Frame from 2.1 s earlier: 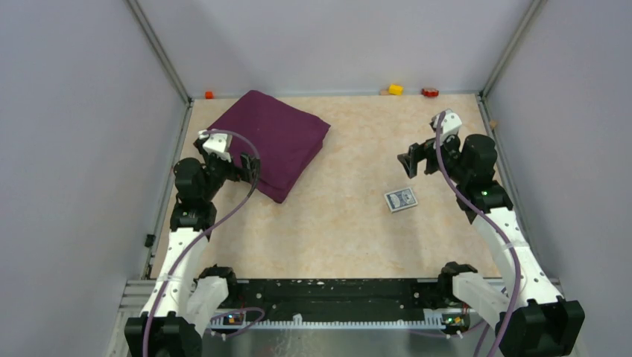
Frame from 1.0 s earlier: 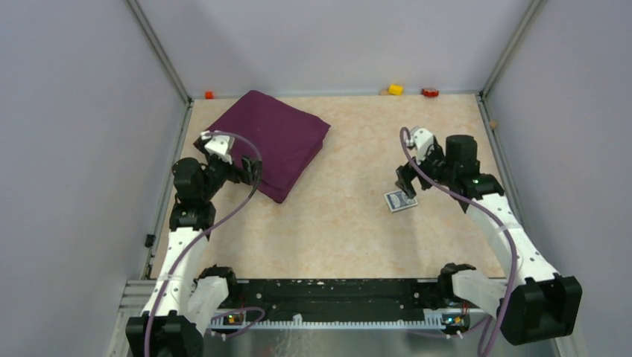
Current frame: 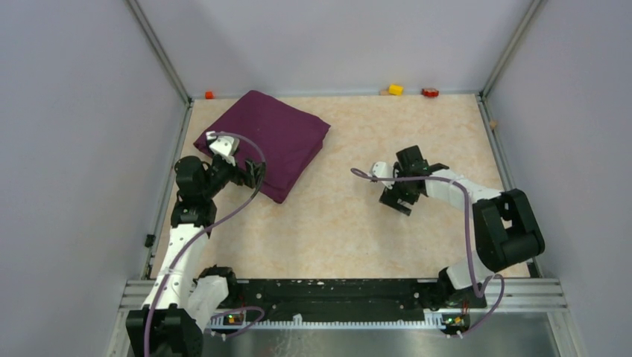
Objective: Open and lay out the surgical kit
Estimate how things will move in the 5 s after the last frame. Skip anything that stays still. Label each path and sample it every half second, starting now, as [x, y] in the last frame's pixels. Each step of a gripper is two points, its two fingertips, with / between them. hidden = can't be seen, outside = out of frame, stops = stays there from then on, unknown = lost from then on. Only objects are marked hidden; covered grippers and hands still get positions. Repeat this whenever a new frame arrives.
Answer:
deck of playing cards: hidden [404, 186] [415, 174] [433, 155] [449, 137] [452, 134] [452, 128] [448, 122] [450, 113] [452, 109] [454, 108]
robot's right gripper: [401, 208]/[410, 186] [399, 192]/[410, 173] [404, 188]/[412, 176] [436, 158]/[452, 155] [439, 137]/[455, 138] [441, 133]/[459, 134] [442, 146]/[461, 146] [443, 135]/[455, 136] [447, 125]/[459, 126] [453, 122]/[467, 124] [459, 119]/[472, 121]

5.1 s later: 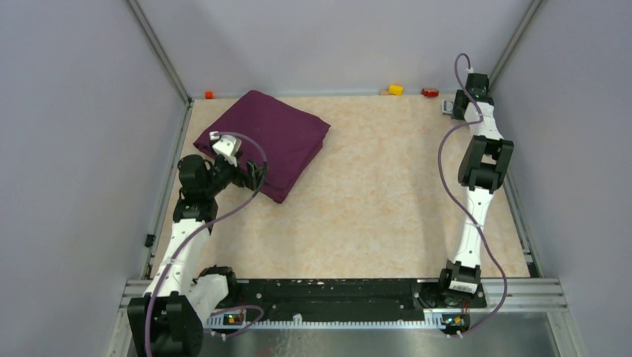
purple cloth wrap: [265, 144] [265, 144] [265, 144] [265, 144] [283, 147] [302, 150] [318, 152] [331, 156] [354, 164] [361, 165] [354, 162]
robot's left gripper: [243, 153]/[266, 166] [221, 139]/[247, 142] [205, 124]/[229, 120] [212, 127]/[229, 119] [232, 144]/[245, 137] [264, 163]/[277, 158] [259, 151]/[273, 147] [279, 161]/[293, 160] [308, 174]/[323, 176] [310, 176]/[326, 177] [303, 168]/[320, 170]
robot's right gripper: [460, 119]/[473, 120] [441, 127]/[461, 131] [368, 143]/[387, 146] [324, 160]/[339, 161] [331, 159]/[345, 161] [363, 151]/[380, 153] [360, 146]/[376, 148] [362, 156]/[376, 158] [392, 168]/[407, 170] [393, 166]/[409, 168] [386, 163]/[403, 165]

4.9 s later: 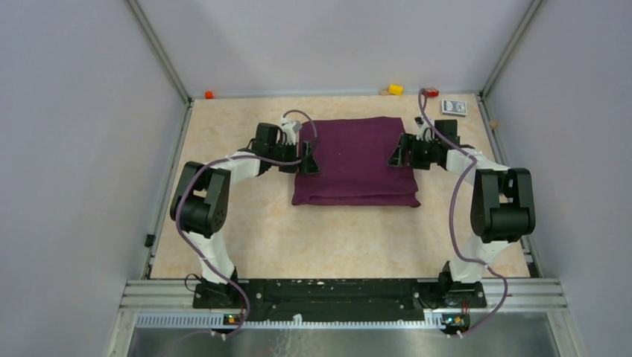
purple cloth wrap: [354, 162] [354, 162] [354, 162] [354, 162] [354, 162] [354, 162] [350, 162] [326, 163] [304, 164] stops
robot's left gripper: [303, 169]/[320, 170] [304, 129]/[322, 141] [375, 152]/[380, 174] [401, 178]/[406, 198] [405, 188]/[408, 199] [407, 194]/[407, 194] [399, 186]/[399, 186] [254, 112]/[254, 112] [161, 196]/[191, 194] [185, 168]/[215, 171] [192, 167]/[221, 170]
robot's right gripper: [387, 163]/[403, 165] [408, 142]/[426, 144] [431, 142]/[447, 150] [432, 144]/[448, 151] [432, 145]/[447, 152] [432, 145]/[447, 152] [435, 144]/[449, 152] [435, 142]/[448, 149] [391, 157]/[408, 153] [313, 202]/[322, 180] [309, 203]/[313, 190]

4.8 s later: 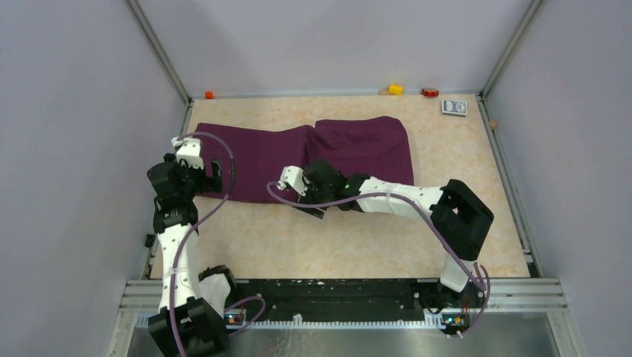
purple cloth wrap: [304, 164] [304, 164] [310, 162] [326, 162] [342, 168] stops
robot's left gripper: [192, 167]/[220, 170] [193, 167]/[221, 170] [195, 161]/[223, 165] [196, 152]/[224, 157] [205, 155]/[230, 160] [228, 154]/[249, 159] [212, 162]/[234, 166] [203, 164]/[226, 167] [252, 123]/[270, 128] [286, 123]/[297, 125] [302, 129]/[309, 131]
robot's right gripper: [310, 207]/[316, 187] [309, 194]/[309, 194] [327, 166]/[327, 166] [510, 172]/[522, 172] [481, 183]/[509, 181] [459, 183]/[479, 178] [481, 168]/[499, 160] [479, 166]/[497, 158] [461, 141]/[480, 136] [449, 155]/[467, 150] [446, 161]/[464, 157]

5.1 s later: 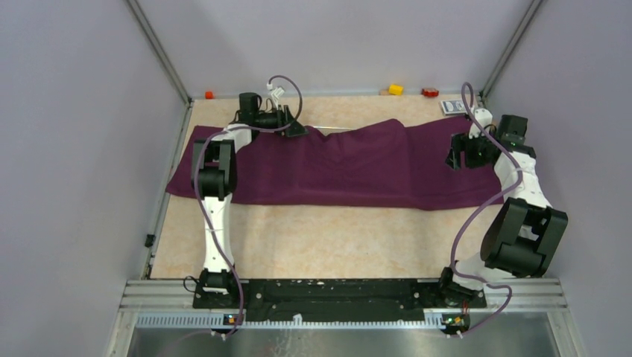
purple cloth wrap: [345, 166] [345, 166] [345, 166] [347, 166] [351, 168] [354, 169] [354, 169] [354, 171] [352, 178] [352, 184] [352, 186]
robot's left gripper: [302, 130]/[308, 131] [304, 131]/[306, 132] [304, 128]/[304, 128] [305, 135]/[305, 135] [299, 182]/[299, 182] [296, 180]/[296, 180] [295, 180]/[295, 180] [290, 179]/[290, 179] [269, 198]/[269, 198] [253, 223]/[255, 230] [250, 173]/[268, 190]
robot's right gripper: [446, 161]/[464, 157] [446, 162]/[464, 158] [446, 163]/[463, 159] [434, 157]/[450, 150] [378, 150]/[387, 133] [364, 164]/[367, 145] [370, 155]/[372, 137] [375, 154]/[375, 154] [377, 206]/[377, 206] [403, 249]/[402, 243] [387, 225]/[388, 213]

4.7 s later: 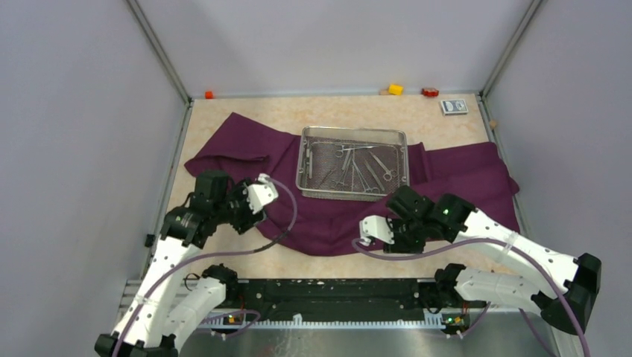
purple cloth wrap: [352, 185] [352, 186] [352, 186] [352, 186] [352, 186] [343, 189] [333, 191] [330, 193] [328, 194] [326, 195] [325, 199]
robot's left gripper: [250, 201]/[259, 219] [246, 159]/[266, 174] [250, 143]/[266, 158] [250, 156]/[254, 159] [216, 159]/[216, 159] [149, 193]/[149, 193] [119, 225]/[119, 225] [115, 224]/[126, 241] [150, 170]/[173, 191] [197, 170]/[219, 185] [204, 165]/[225, 181]
robot's right gripper: [403, 249]/[402, 240] [381, 215]/[384, 204] [378, 215]/[380, 205] [377, 214]/[379, 205] [376, 213]/[378, 204] [382, 214]/[384, 206] [395, 219]/[397, 211] [409, 223]/[410, 213] [437, 215]/[443, 207] [453, 224]/[458, 220] [465, 230]/[468, 228]

